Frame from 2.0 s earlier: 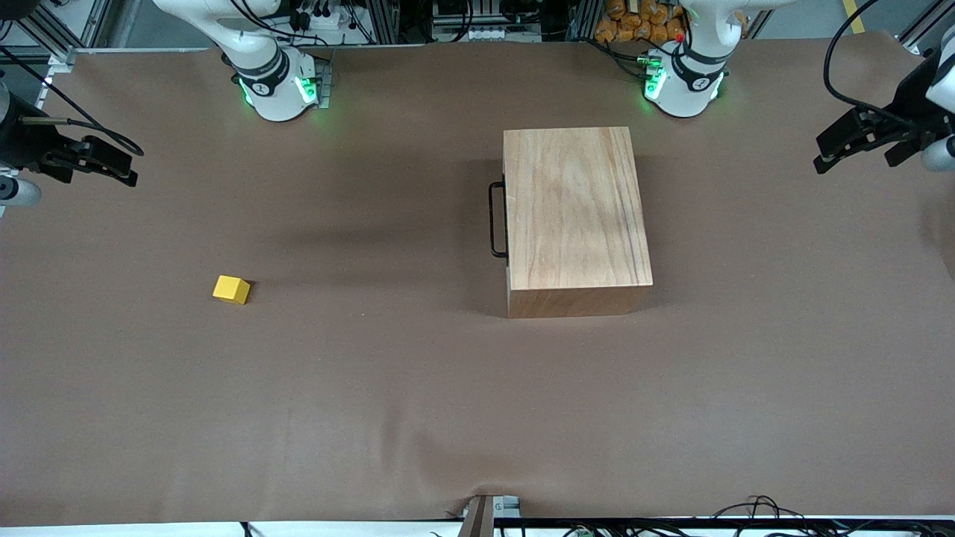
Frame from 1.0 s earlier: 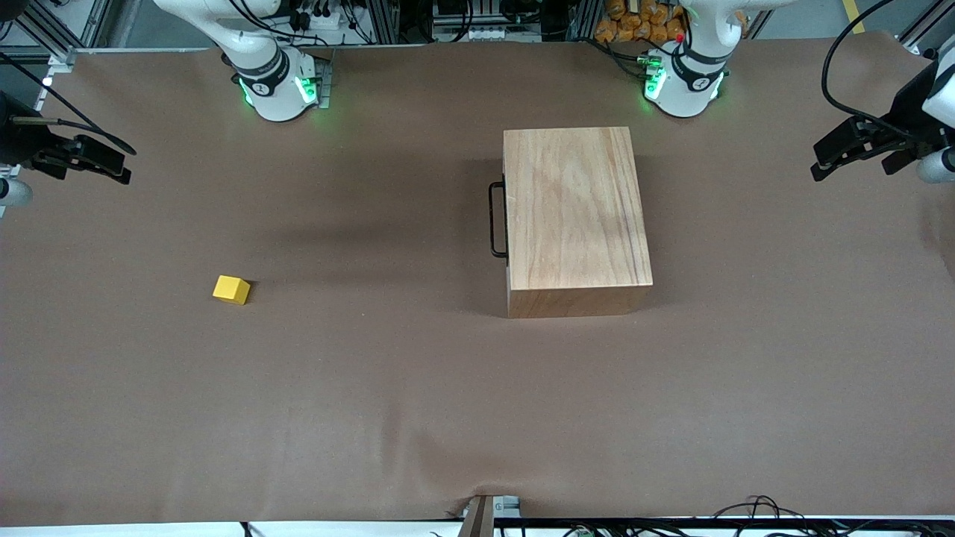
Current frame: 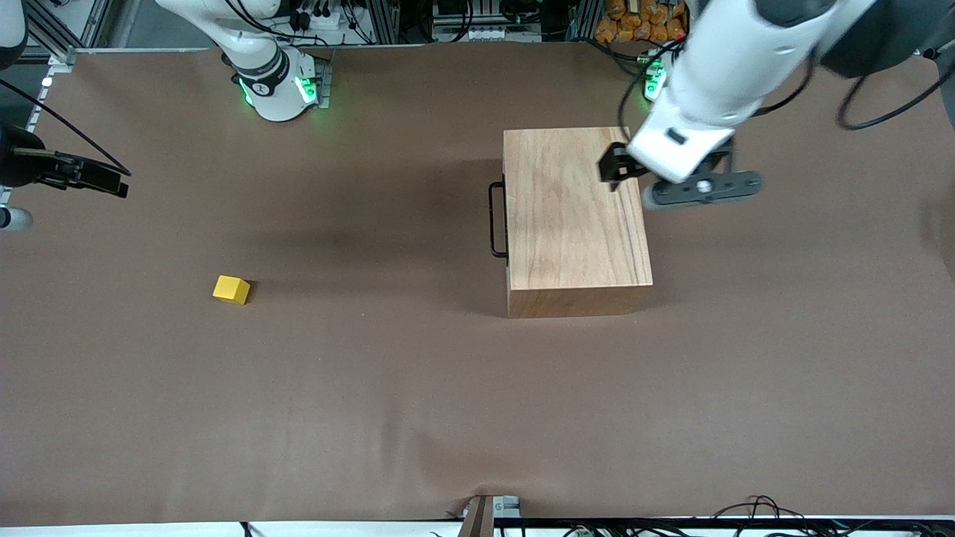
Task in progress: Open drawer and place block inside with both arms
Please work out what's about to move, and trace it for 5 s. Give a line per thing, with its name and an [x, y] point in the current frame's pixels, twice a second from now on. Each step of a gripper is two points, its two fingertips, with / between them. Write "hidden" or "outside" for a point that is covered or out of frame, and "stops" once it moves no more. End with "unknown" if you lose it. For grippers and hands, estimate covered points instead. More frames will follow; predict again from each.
wooden drawer with black handle: [567, 219] [567, 219] [567, 219] [567, 219] [567, 219] [567, 219] [567, 219] [564, 219] [560, 219] [549, 219] [539, 219]
robot's left gripper: [611, 186]/[670, 179] [513, 193]/[567, 187] [457, 204]/[504, 191] [444, 217]/[486, 204] [445, 218]/[485, 206] [455, 217]/[493, 208] [460, 214]/[497, 207] [461, 219]/[497, 212] [452, 220]/[489, 214] [437, 223]/[475, 215] [424, 225]/[463, 217]
robot's right gripper: [69, 184]/[124, 191] [71, 187]/[125, 194] [87, 189]/[139, 194] [90, 188]/[144, 191] [120, 190]/[175, 192] [130, 190]/[185, 192] [115, 191]/[170, 193] stops

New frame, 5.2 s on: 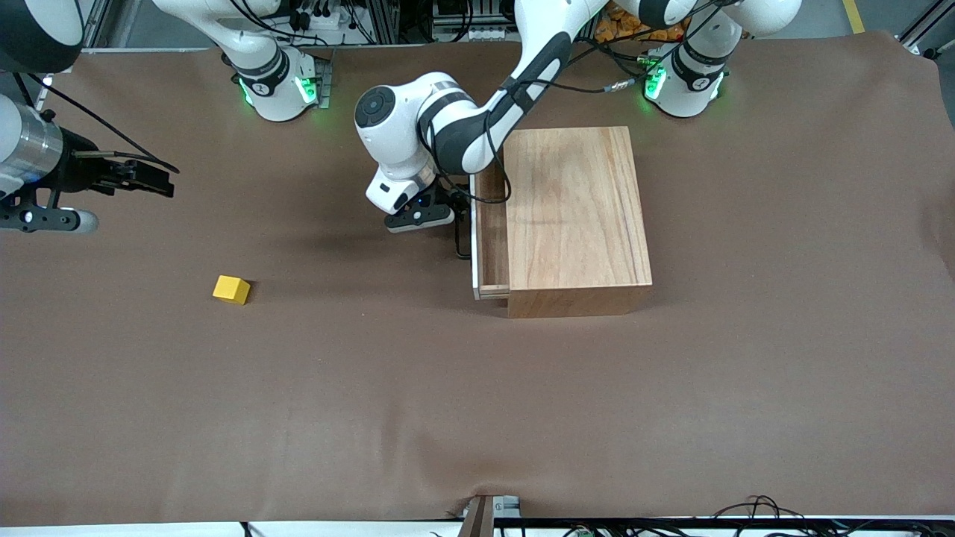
yellow block: [231, 289] [231, 289] [231, 289] [231, 289] [231, 289] [230, 290] [228, 290] [226, 291] [203, 289] [152, 283] [100, 288]
wooden drawer with black handle: [534, 219] [530, 219] [525, 219] [521, 219] [517, 219] [515, 219] [514, 219] [514, 219] [510, 219] [503, 219] [500, 219]
robot's left gripper: [419, 224]/[459, 217] [414, 220]/[454, 213] [410, 219]/[450, 213] [407, 217]/[447, 212] [401, 215]/[441, 212] [399, 214]/[440, 212] [401, 209]/[440, 212] [403, 219]/[441, 226] [397, 219]/[436, 224] [389, 217]/[429, 223] [381, 211]/[421, 218]
robot's right gripper: [116, 189]/[170, 191] [112, 187]/[166, 190] [113, 226]/[165, 230] [132, 276]/[176, 283] [202, 280]/[241, 284] [205, 285]/[244, 287] [210, 285]/[248, 288] [219, 290]/[241, 291] [192, 289]/[216, 290] [143, 282]/[169, 282] [90, 286]/[120, 286]

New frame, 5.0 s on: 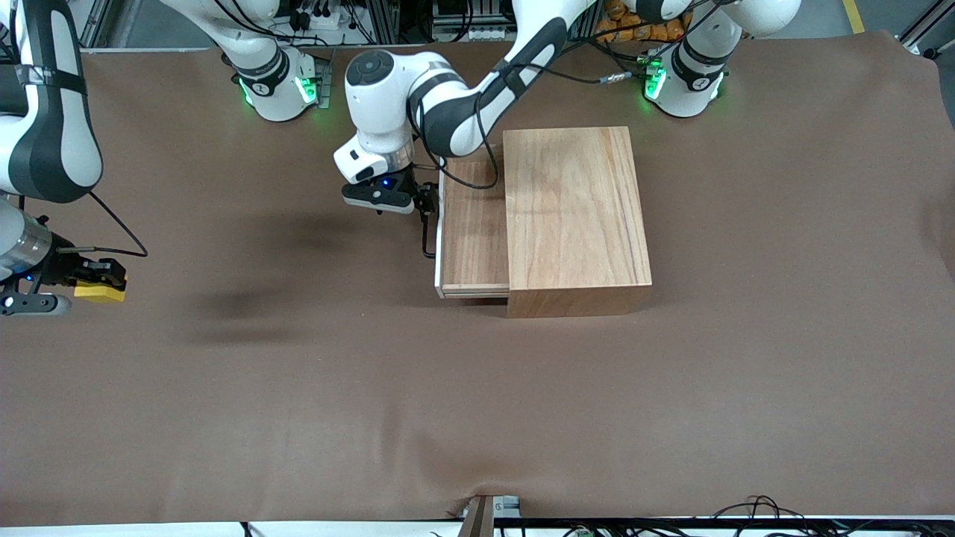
yellow block: [100, 288] [114, 295] [165, 299] [236, 301] hidden hidden [460, 221] hidden hidden [466, 222] [466, 222]
robot's left gripper: [381, 211]/[421, 218] [404, 191]/[454, 193] [555, 172]/[617, 162] [703, 175]/[770, 163] [761, 163]/[824, 156] [833, 161]/[899, 154] [840, 198]/[908, 191] [850, 202]/[923, 202] [848, 202]/[918, 200] [813, 189]/[881, 186] [825, 176]/[893, 172]
robot's right gripper: [90, 286]/[120, 286] [103, 293]/[134, 292] [147, 298]/[177, 299] [239, 296]/[268, 296] [337, 266]/[365, 263] [404, 238]/[430, 232] [440, 225]/[465, 217] [449, 230]/[474, 226] [447, 225]/[486, 220] [425, 220]/[472, 214] [306, 230]/[360, 223]

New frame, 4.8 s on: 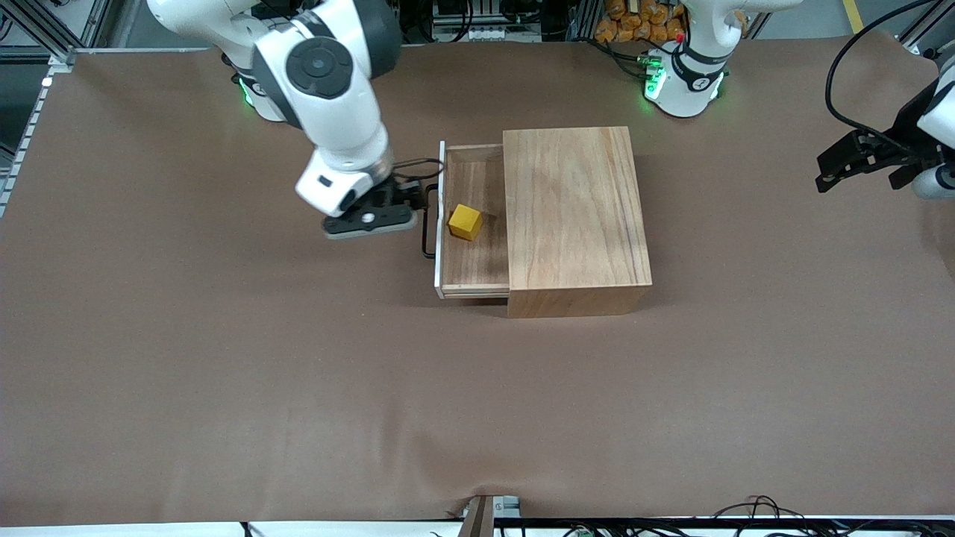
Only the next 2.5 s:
robot's left gripper: [822, 187]/[890, 183] [822, 169]/[890, 165] [816, 163]/[883, 160] [812, 150]/[879, 148] [789, 153]/[855, 153] [813, 152]/[881, 150]
robot's right gripper: [362, 226]/[413, 218] [231, 227]/[289, 220] [114, 185]/[174, 179] [91, 156]/[152, 149] [83, 156]/[145, 147] [73, 166]/[137, 157]

